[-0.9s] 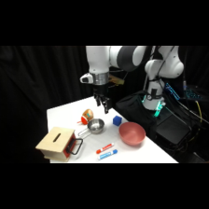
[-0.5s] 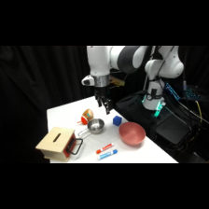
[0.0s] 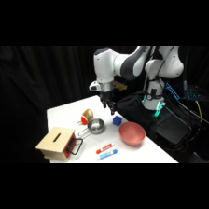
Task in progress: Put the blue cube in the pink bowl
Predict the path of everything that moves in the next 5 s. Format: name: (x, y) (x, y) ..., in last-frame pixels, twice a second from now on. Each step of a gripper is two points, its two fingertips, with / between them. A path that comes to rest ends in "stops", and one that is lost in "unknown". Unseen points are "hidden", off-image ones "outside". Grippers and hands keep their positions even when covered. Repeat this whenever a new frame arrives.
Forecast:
blue cube: (118, 121) (118, 121) (118, 121) (118, 121) (118, 121) (118, 121) (117, 121) (116, 120) (115, 116) (114, 109) (112, 97)
gripper: (105, 108)/(113, 114) (109, 108)/(117, 114) (112, 109)/(120, 115) (111, 111)/(119, 117) (112, 115)/(120, 120) (112, 117)/(120, 122) (113, 118)/(120, 123) (114, 120)/(119, 123) (114, 118)/(119, 121) (114, 108)/(119, 111) (112, 96)/(117, 98)

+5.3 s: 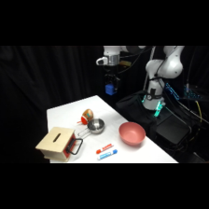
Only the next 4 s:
blue cube: (110, 89) (114, 93) (117, 96) (123, 102) (128, 115) (128, 124) (127, 130) (126, 134) (126, 134)
gripper: (110, 89)/(114, 92) (112, 92)/(118, 95) (116, 96)/(123, 99) (121, 101)/(129, 105) (126, 114)/(133, 117) (126, 122)/(133, 126) (126, 127)/(133, 130) (121, 125)/(133, 131) (122, 118)/(133, 124)

